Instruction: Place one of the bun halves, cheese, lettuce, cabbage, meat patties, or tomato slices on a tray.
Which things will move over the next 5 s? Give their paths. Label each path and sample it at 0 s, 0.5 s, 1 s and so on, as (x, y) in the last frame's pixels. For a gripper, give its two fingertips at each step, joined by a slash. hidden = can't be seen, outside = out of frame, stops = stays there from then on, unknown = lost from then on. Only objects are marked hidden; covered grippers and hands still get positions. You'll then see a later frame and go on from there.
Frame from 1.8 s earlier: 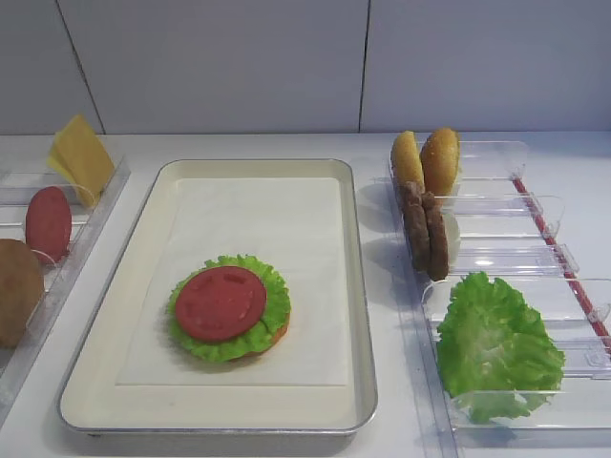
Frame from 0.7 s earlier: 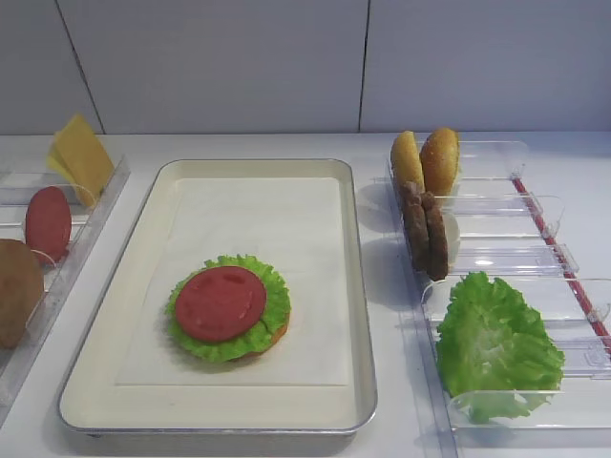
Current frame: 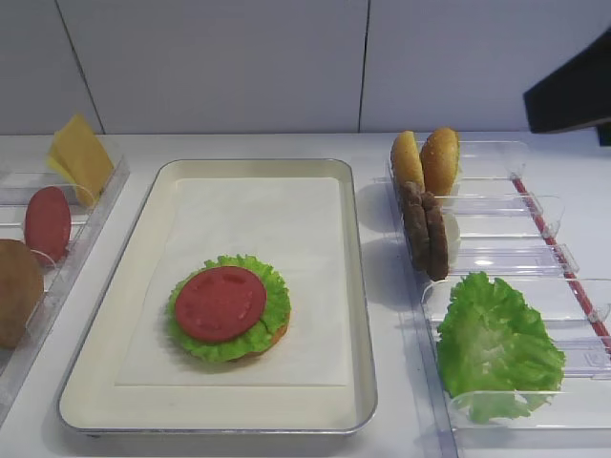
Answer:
brown meat patty: (415, 226) (415, 226) (415, 226) (415, 226) (415, 226) (415, 226) (418, 226) (411, 183) (413, 172) (408, 201) (339, 259)
robot's right gripper: (541, 114)/(589, 128) (413, 140)/(465, 139) (378, 149)/(418, 151) (387, 181)/(425, 180) (380, 196)/(414, 192) (386, 197)/(418, 190) (399, 194)/(414, 191) (397, 143)/(412, 141) (401, 67)/(418, 66) (406, 156)/(424, 156) (347, 238)/(362, 241)

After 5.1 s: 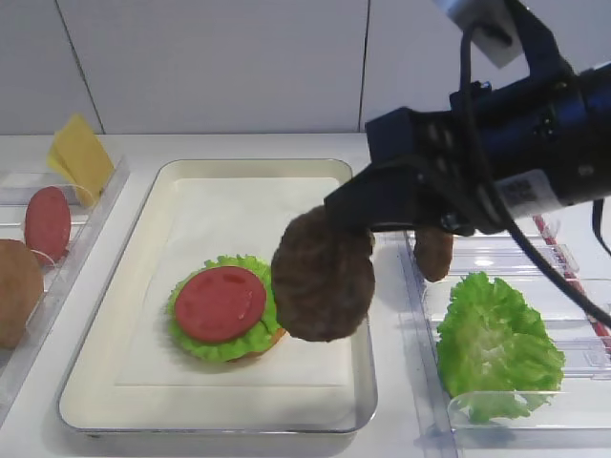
brown meat patty: (323, 273) (288, 272) (252, 272) (224, 273) (222, 284) (220, 294) (223, 289) (227, 283) (227, 283) (233, 293) (236, 297)
robot's right gripper: (331, 222)/(346, 225) (248, 249)/(259, 256) (253, 217)/(260, 227) (241, 226)/(248, 236) (234, 231)/(240, 242) (236, 247)/(243, 257) (242, 241)/(248, 251) (247, 236)/(253, 246) (245, 237)/(251, 247) (235, 224)/(257, 261) (255, 220)/(281, 251)

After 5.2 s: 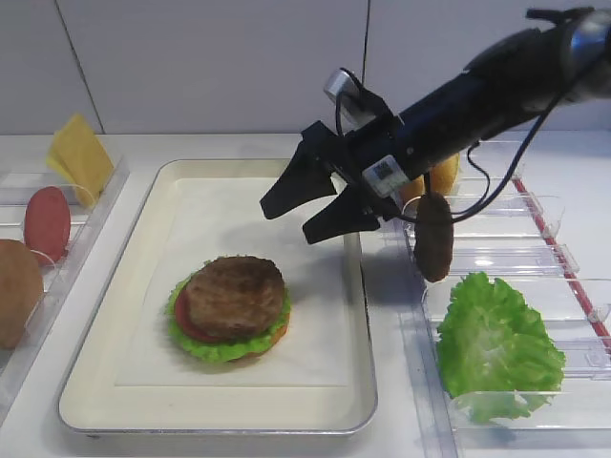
robot's right gripper: (268, 213)/(298, 234) (337, 101)/(380, 104) (510, 39)/(569, 23) outside outside outside outside outside outside outside outside

